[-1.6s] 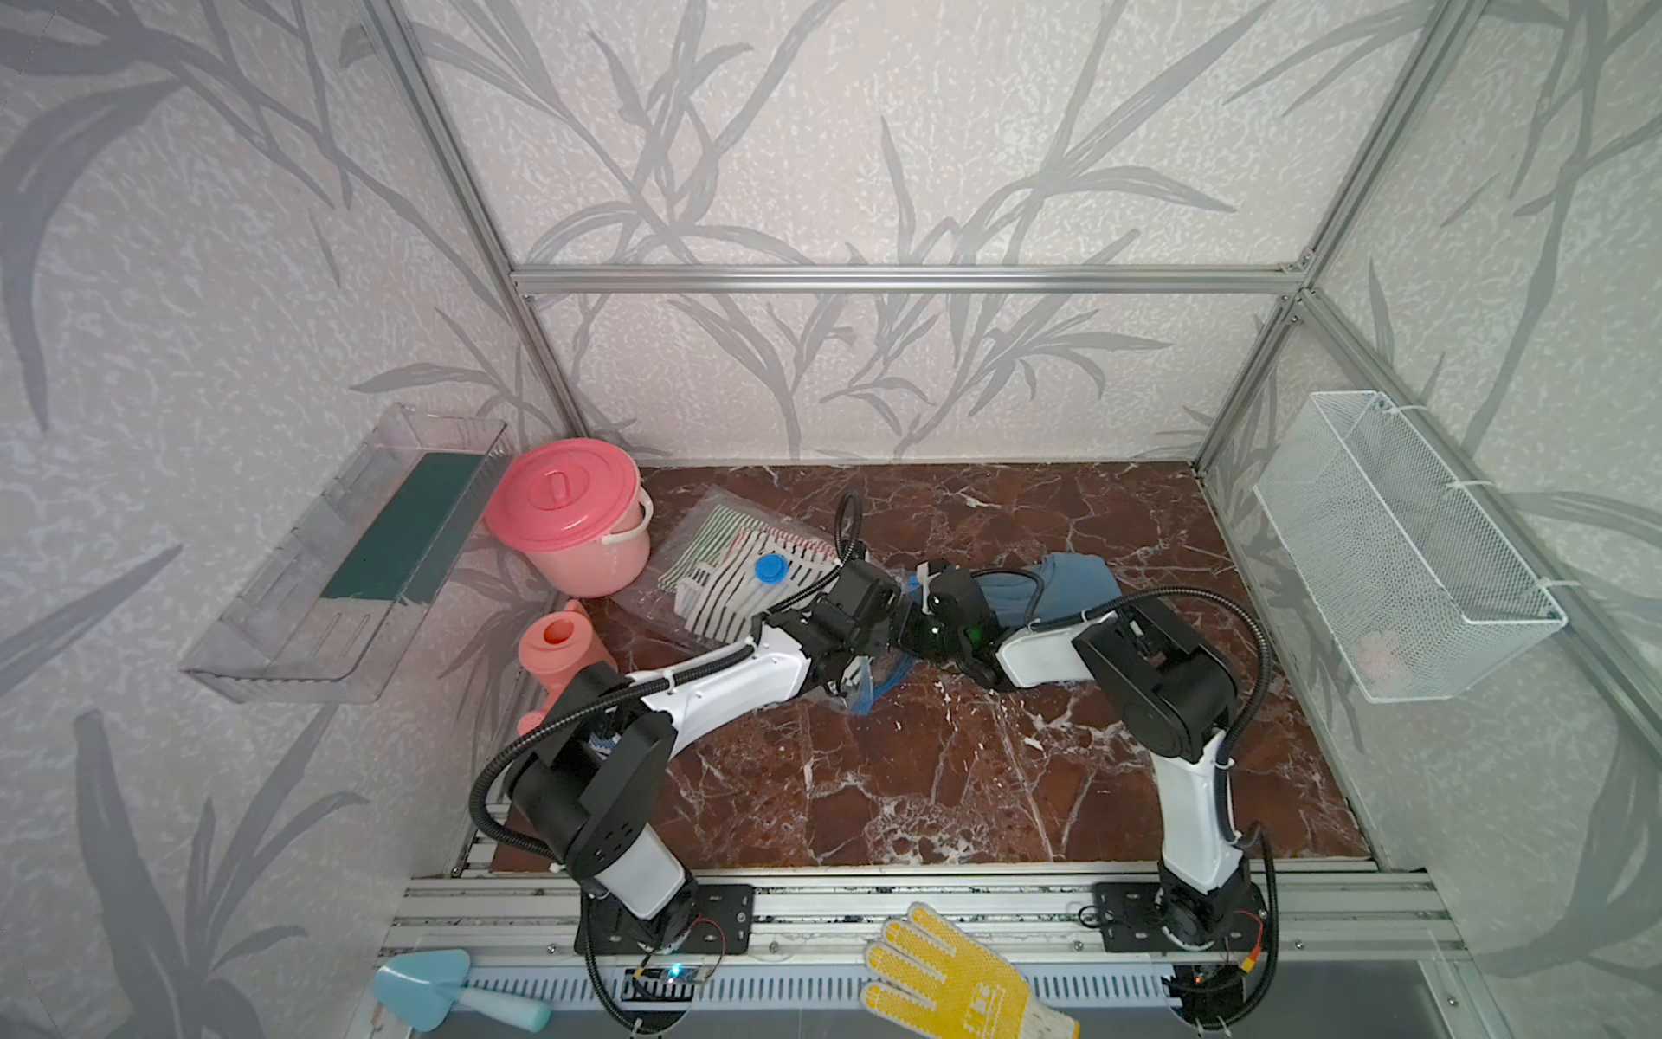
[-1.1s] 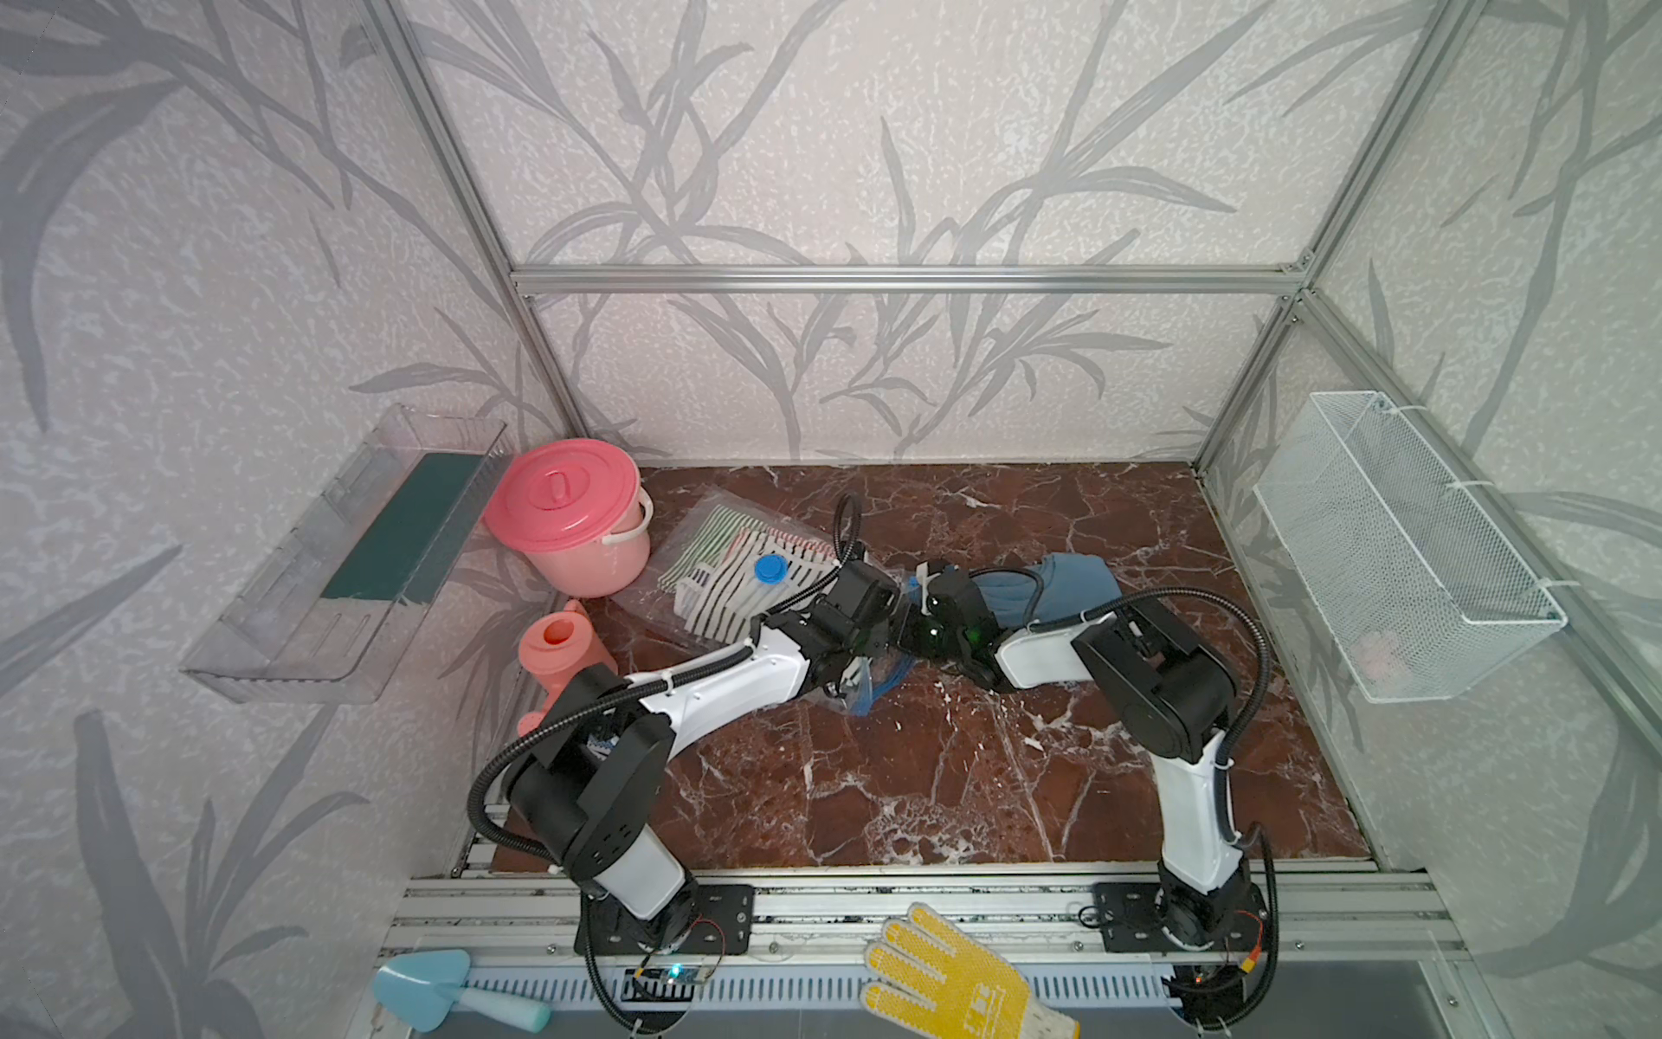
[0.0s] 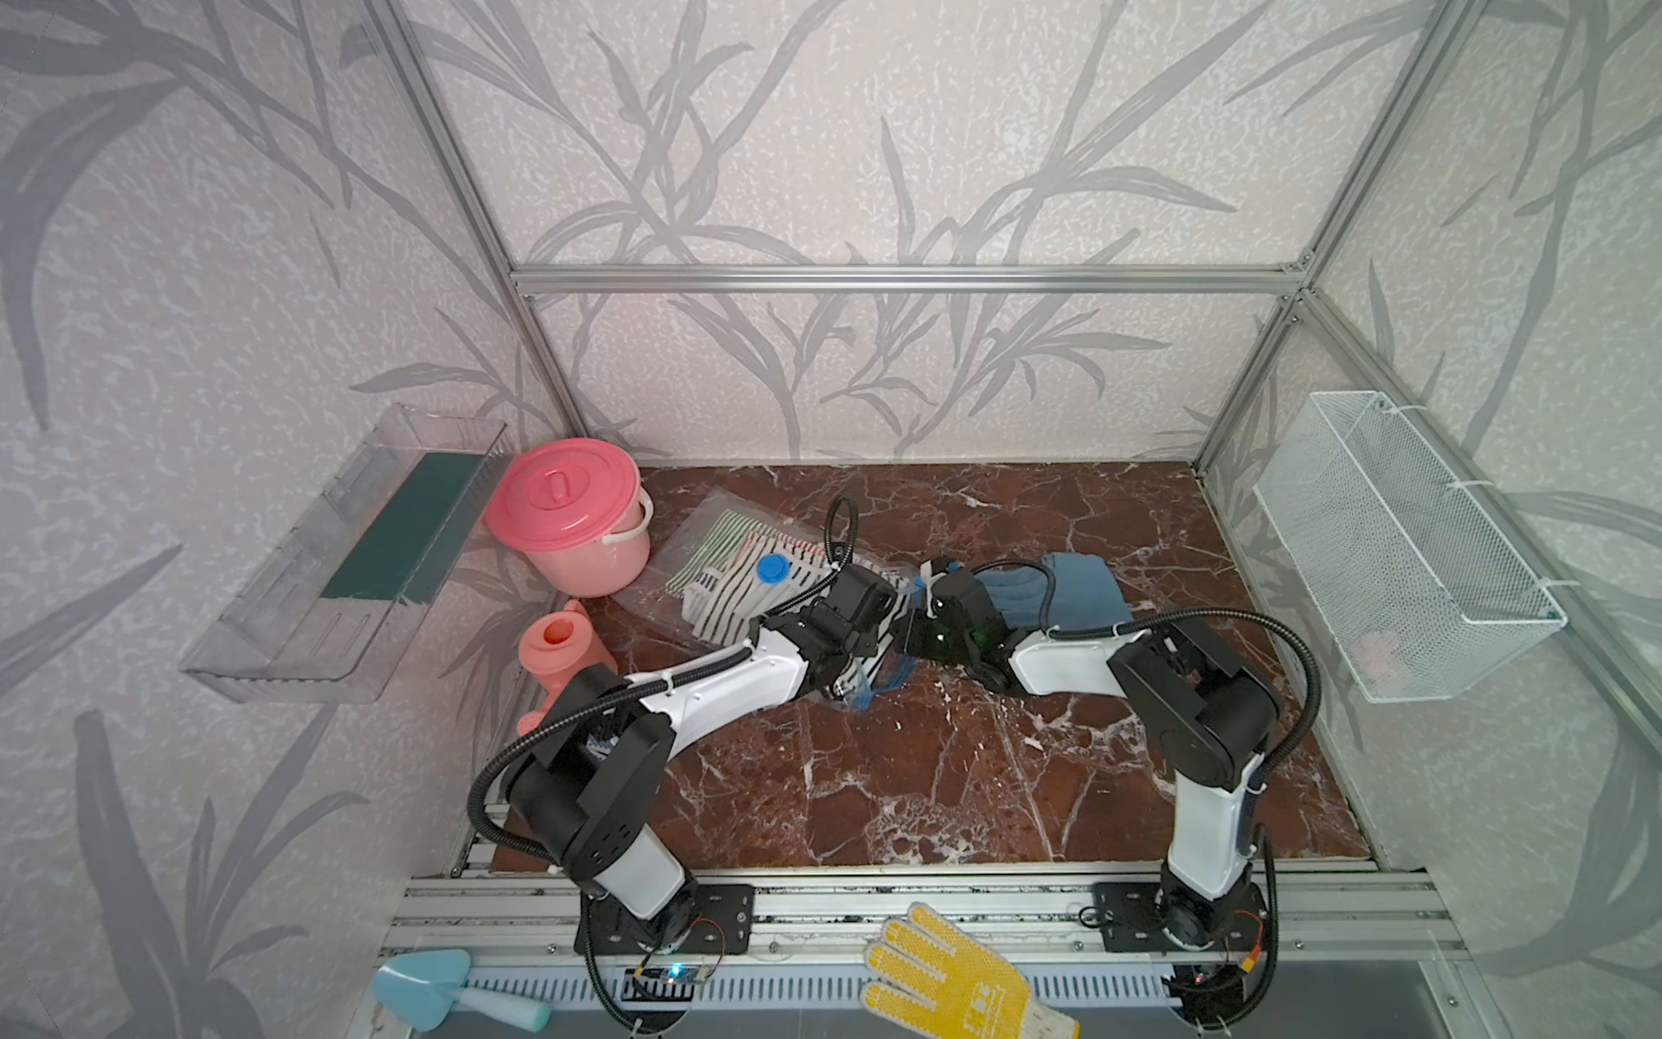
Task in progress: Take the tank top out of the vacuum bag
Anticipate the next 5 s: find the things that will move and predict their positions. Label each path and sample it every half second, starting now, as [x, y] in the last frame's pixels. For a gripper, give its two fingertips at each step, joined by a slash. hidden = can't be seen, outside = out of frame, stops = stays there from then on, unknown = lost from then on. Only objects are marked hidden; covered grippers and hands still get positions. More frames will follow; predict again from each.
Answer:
black-and-white striped tank top: [787, 603] [793, 606] [798, 609] [805, 614] [813, 618] [821, 623] [833, 628] [850, 632] [875, 635] [900, 638] [923, 639]
robot's right gripper: [891, 626]/[893, 627] [892, 632]/[894, 632] [893, 626]/[895, 626] [900, 630]/[902, 630] [903, 627]/[905, 627] [920, 623]/[922, 623] [934, 626]/[936, 626] [948, 624]/[950, 624] [961, 622]/[964, 622] [995, 609]/[997, 609] [1015, 606]/[1017, 606]

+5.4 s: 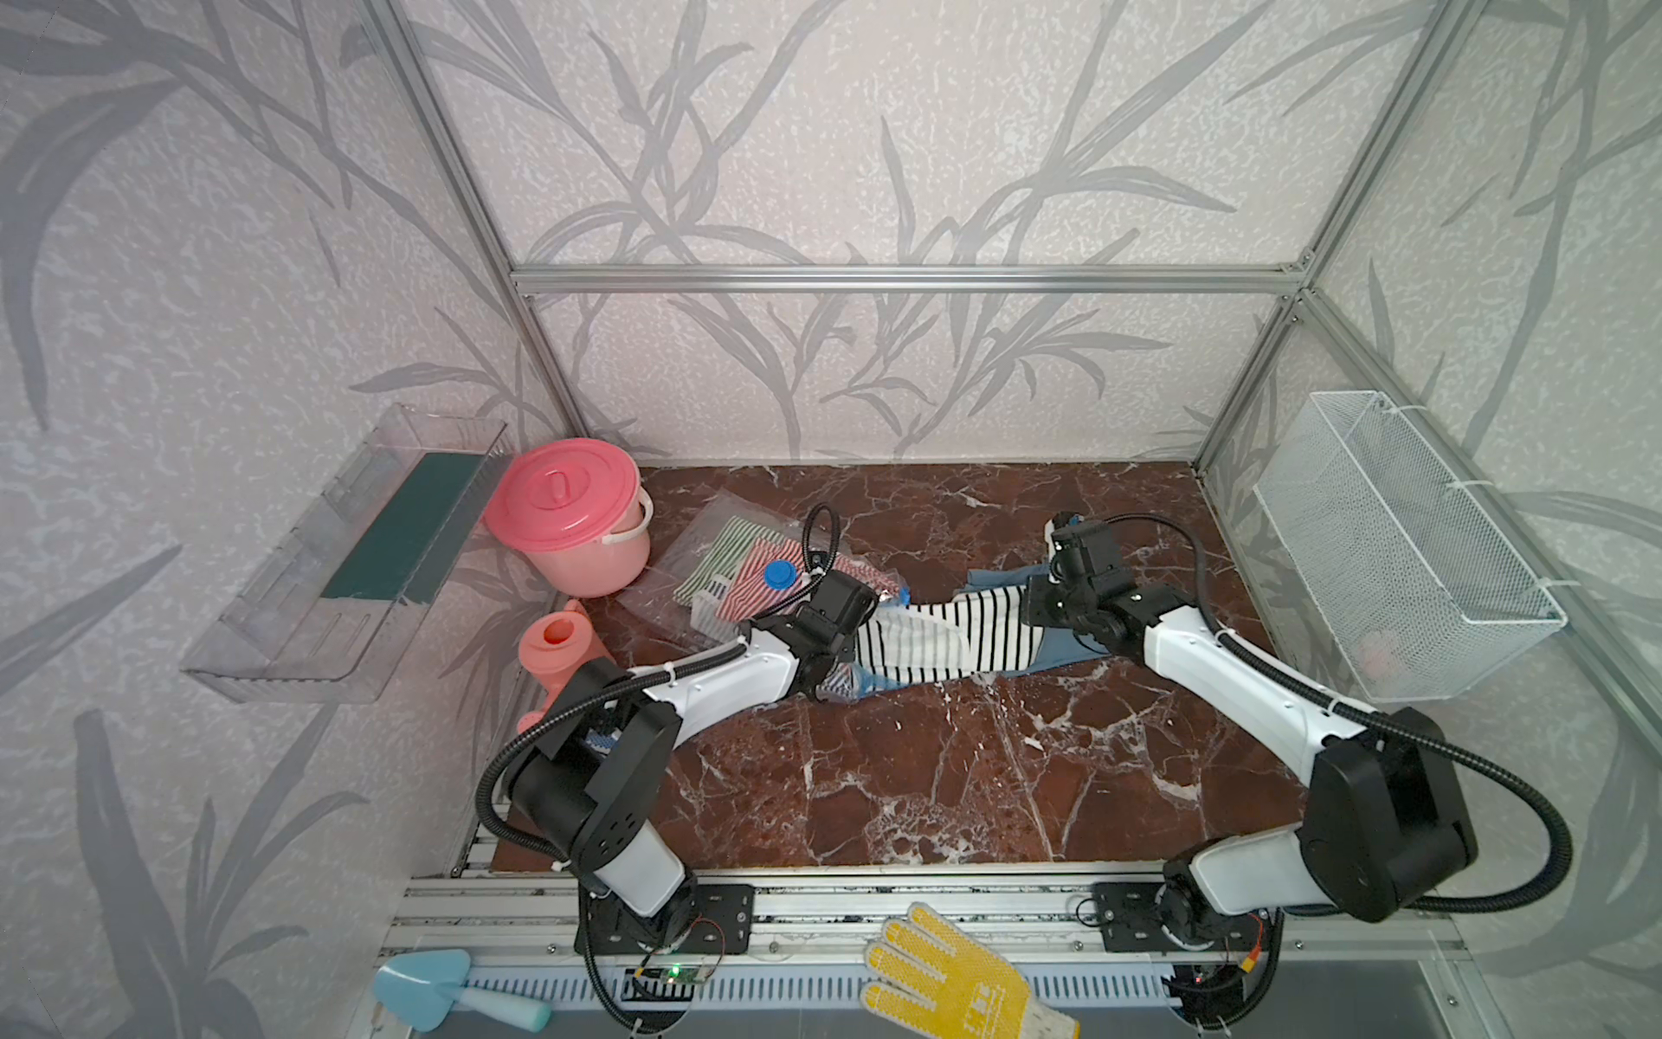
black-and-white striped tank top: [945, 636] [966, 631] [988, 621] [1004, 613] [1002, 613] [1000, 613] [1000, 613] [1003, 615] [1011, 621] [1021, 629] [1034, 647]
robot's left gripper: [817, 626]/[818, 626] [813, 625]/[815, 625] [809, 625]/[810, 625] [808, 627]/[809, 627] [812, 627]/[816, 627] [806, 614]/[870, 611] [810, 606]/[877, 602] [816, 606]/[882, 602] [816, 607]/[882, 602] [819, 605]/[884, 601] [832, 604]/[896, 601]
robot's right gripper: [1034, 595]/[1036, 595] [1051, 576]/[1054, 576] [1073, 549]/[1076, 549] [1072, 538]/[1105, 539] [1086, 593]/[1117, 602] [1067, 598]/[1092, 606] [1072, 585]/[1098, 593] [1073, 592]/[1089, 597] [1087, 580]/[1089, 581] [1117, 600]/[1119, 602] [1122, 635]/[1148, 646]

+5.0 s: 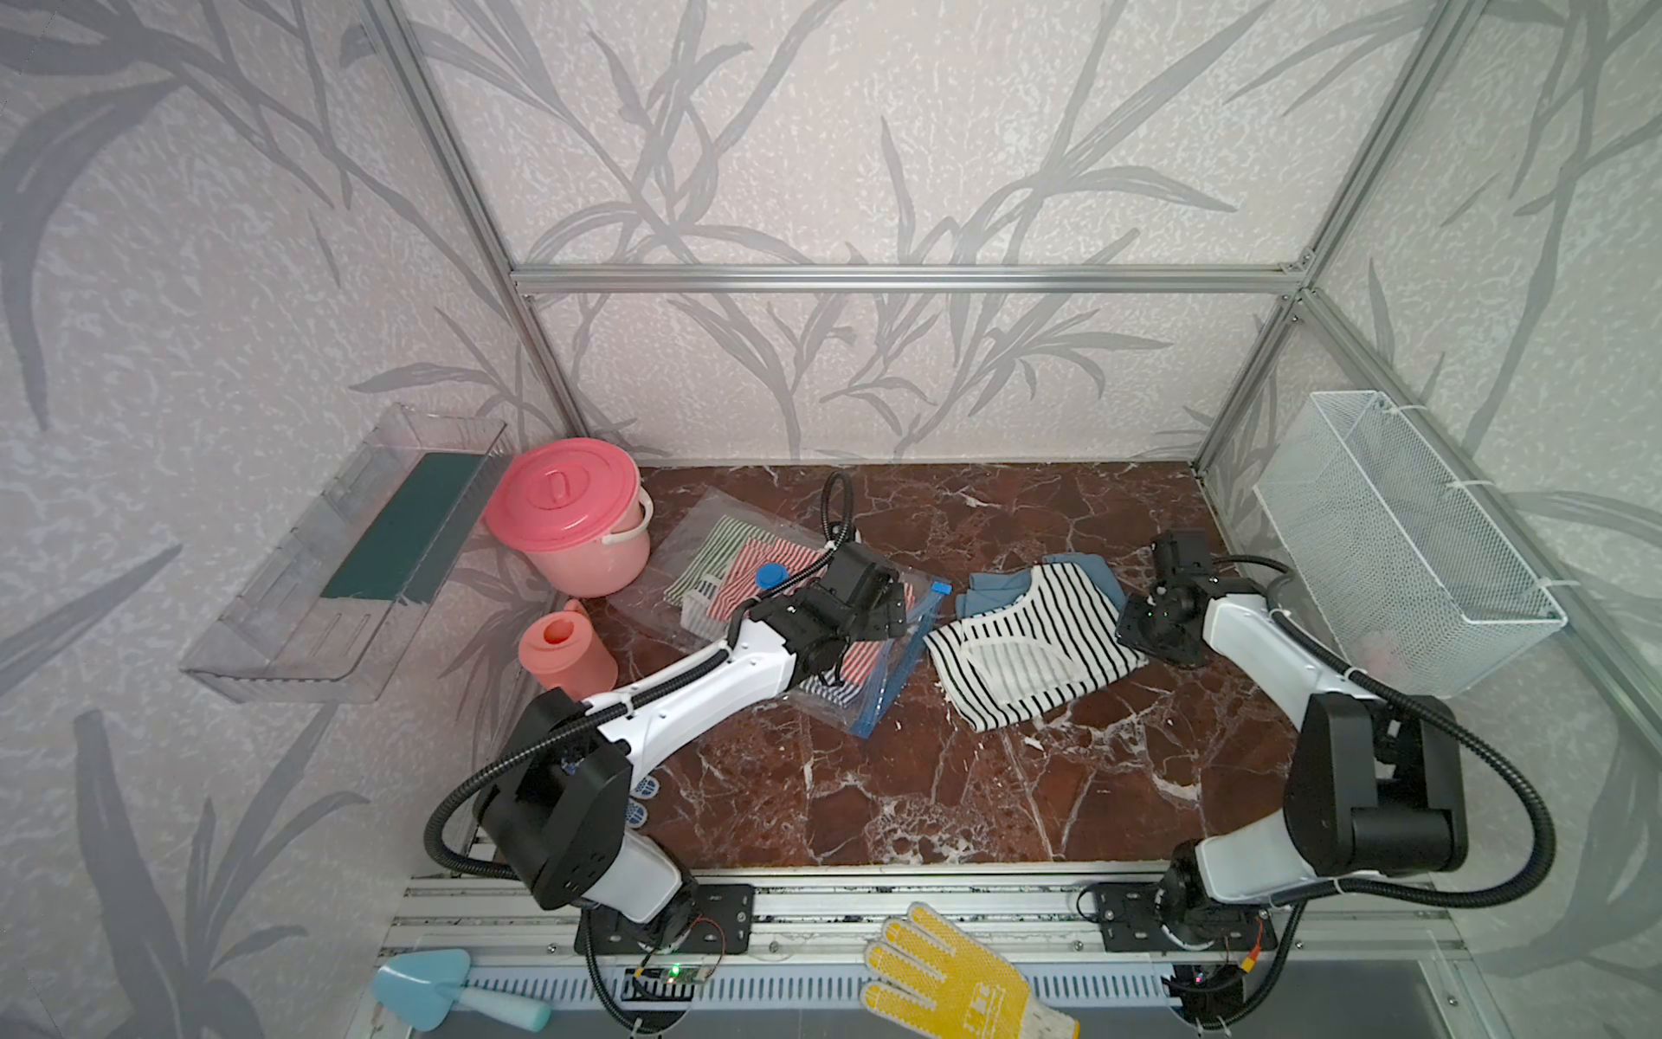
robot's left gripper: [832, 604]/[896, 601] [895, 620]/[954, 622] [913, 648]/[966, 644] [935, 661]/[984, 654] [935, 652]/[971, 644] [951, 651]/[953, 650] [947, 638]/[949, 638] [966, 595]/[968, 595] [975, 584]/[977, 584] [975, 579]/[976, 579] [935, 561]/[994, 561]
robot's right gripper: [1123, 635]/[1148, 646] [1085, 570]/[1116, 580] [1047, 572]/[1080, 578] [1052, 573]/[1085, 579] [1047, 580]/[1075, 585] [1061, 586]/[1064, 587] [1067, 571]/[1070, 572] [1077, 564]/[1081, 565] [1088, 538]/[1091, 539] [1091, 541]/[1094, 542] [1074, 536]/[1131, 553]

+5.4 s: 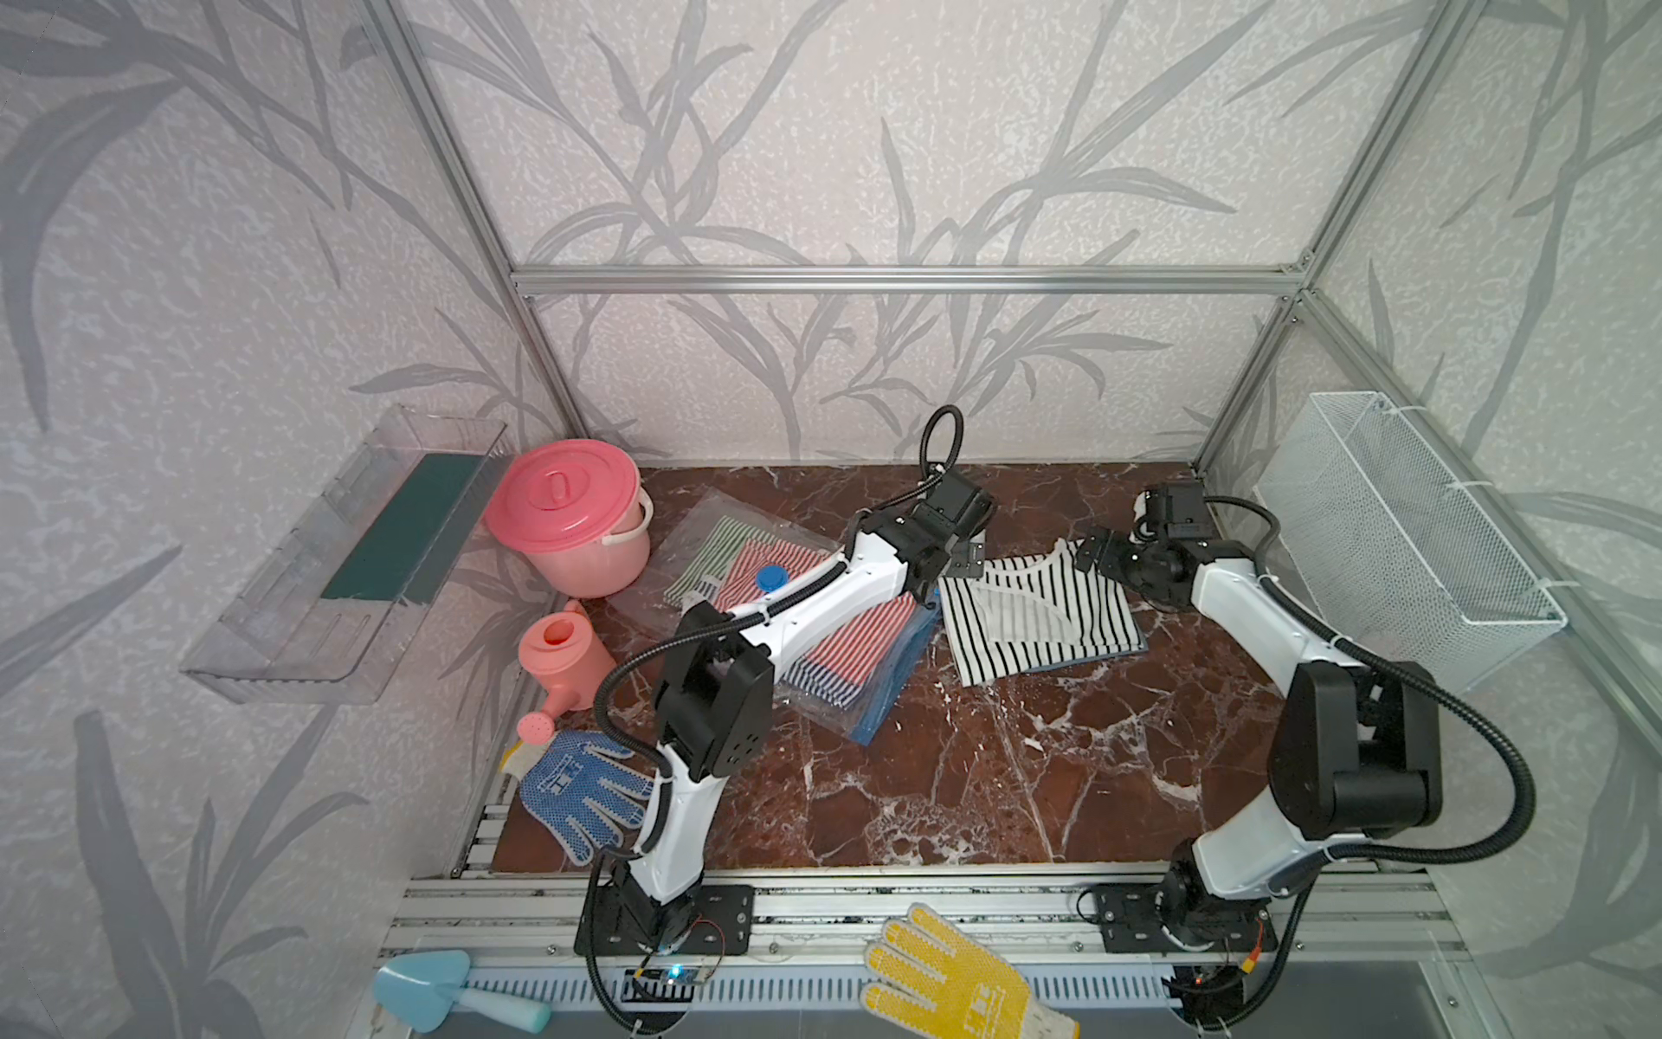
robot's left gripper: [903, 546]/[967, 550] [866, 600]/[923, 606] [872, 618]/[910, 622] [885, 634]/[913, 636] [888, 639]/[902, 640] [894, 648]/[909, 650] [880, 642]/[905, 646] [888, 647]/[902, 650] [890, 632]/[892, 633] [884, 609]/[885, 609] [889, 607]/[890, 607]
robot's right gripper: [1078, 552]/[1135, 576] [1050, 593]/[1104, 617] [1054, 608]/[1107, 634] [1055, 610]/[1105, 639] [1048, 610]/[1096, 639] [1048, 610]/[1096, 640] [1049, 609]/[1096, 638] [1050, 608]/[1097, 637] [1048, 602]/[1093, 632] [1009, 618]/[1051, 646] [944, 633]/[979, 649]

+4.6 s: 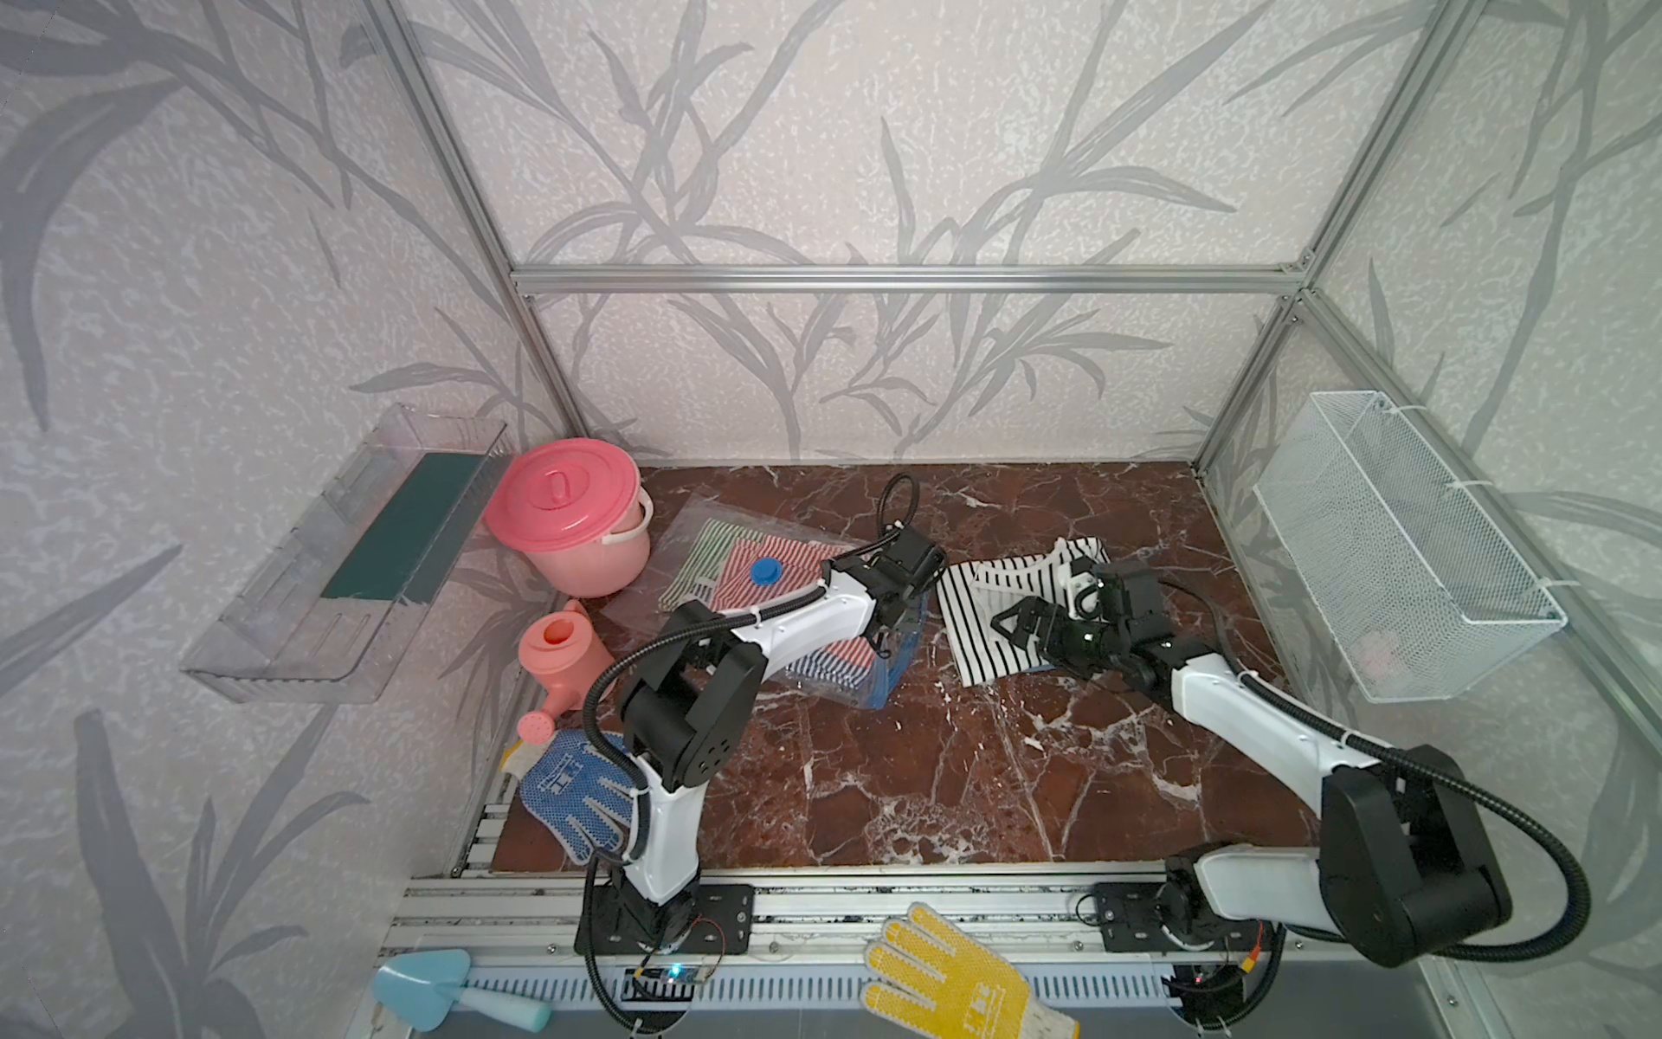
robot's right gripper: [992, 623]/[1033, 648] [943, 635]/[973, 650] [933, 646]/[960, 660] [912, 663]/[934, 674] [898, 654]/[918, 664] [891, 650]/[908, 657] [893, 643]/[901, 646] [900, 646]/[902, 646] [891, 632]/[898, 634] stops

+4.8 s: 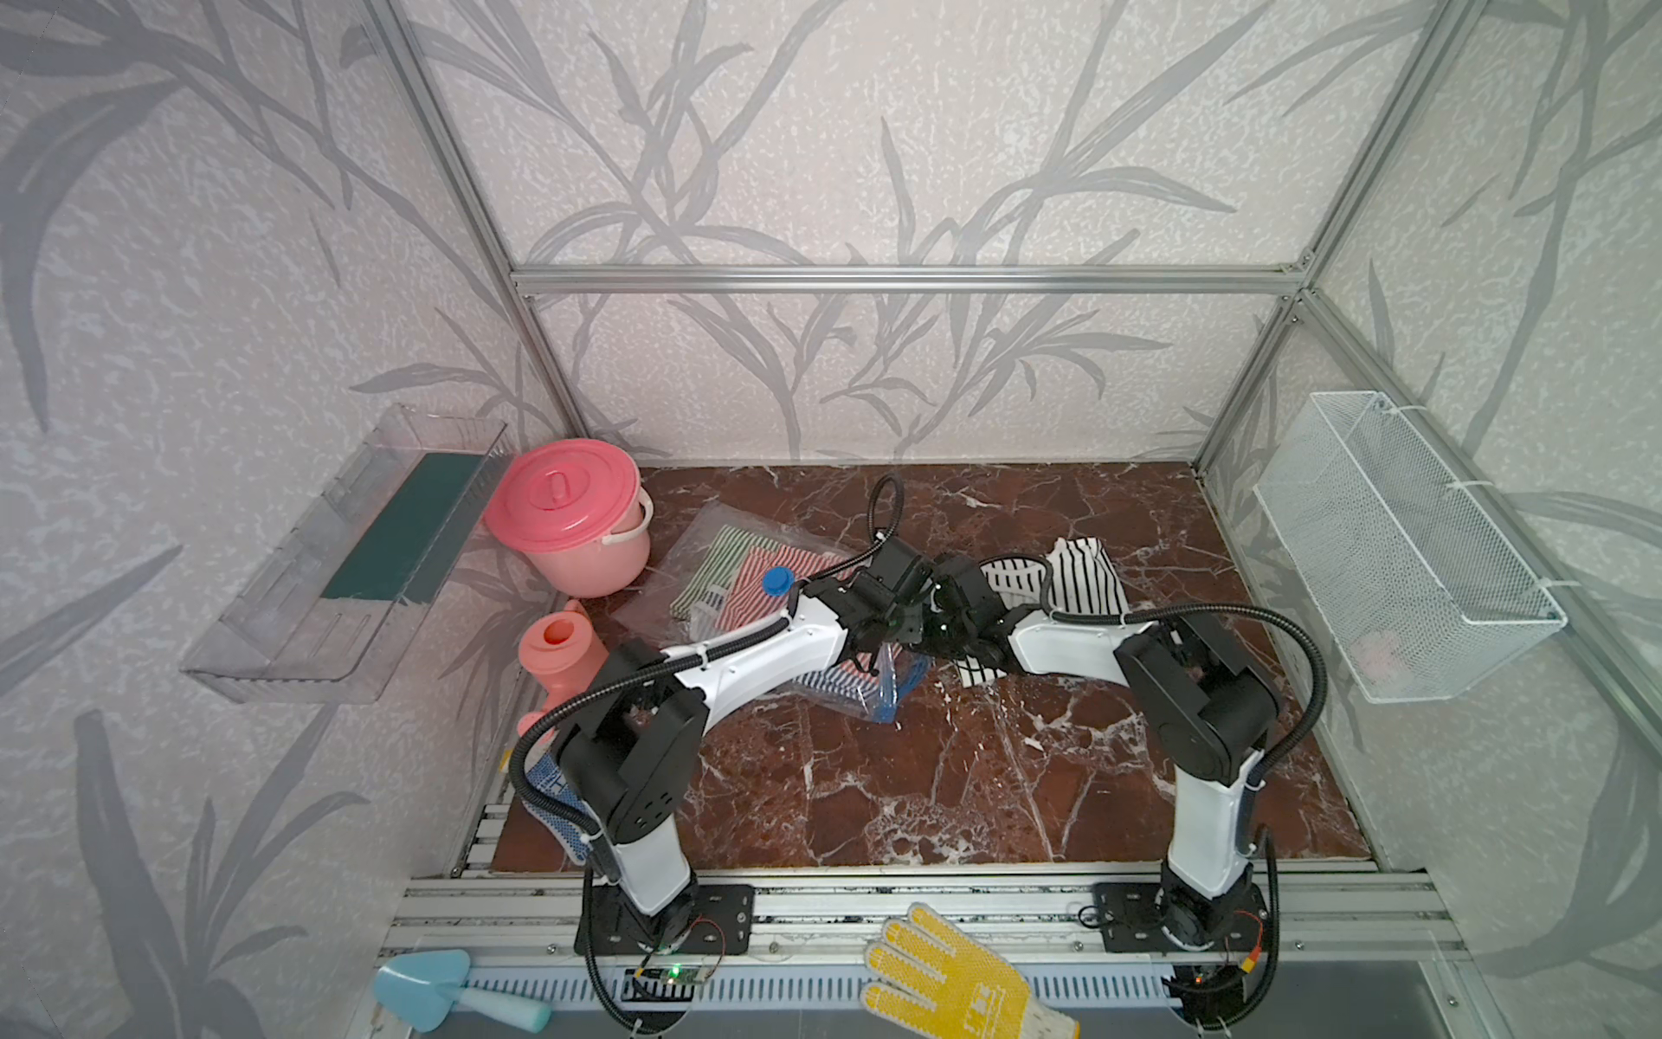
red-and-white striped garment: [813, 608] [813, 608] [813, 608] [813, 608] [813, 608] [813, 608] [813, 608] [815, 608] [822, 612] [832, 617] [844, 622]
robot's right gripper: [890, 630]/[907, 635] [889, 628]/[900, 631] [888, 623]/[895, 624] [888, 621]/[895, 623] [885, 621]/[895, 624] [890, 620]/[894, 621] [892, 621]/[894, 621] [895, 620]/[897, 620] [904, 621]/[905, 622] [913, 622]/[915, 622] [929, 622]/[931, 622]

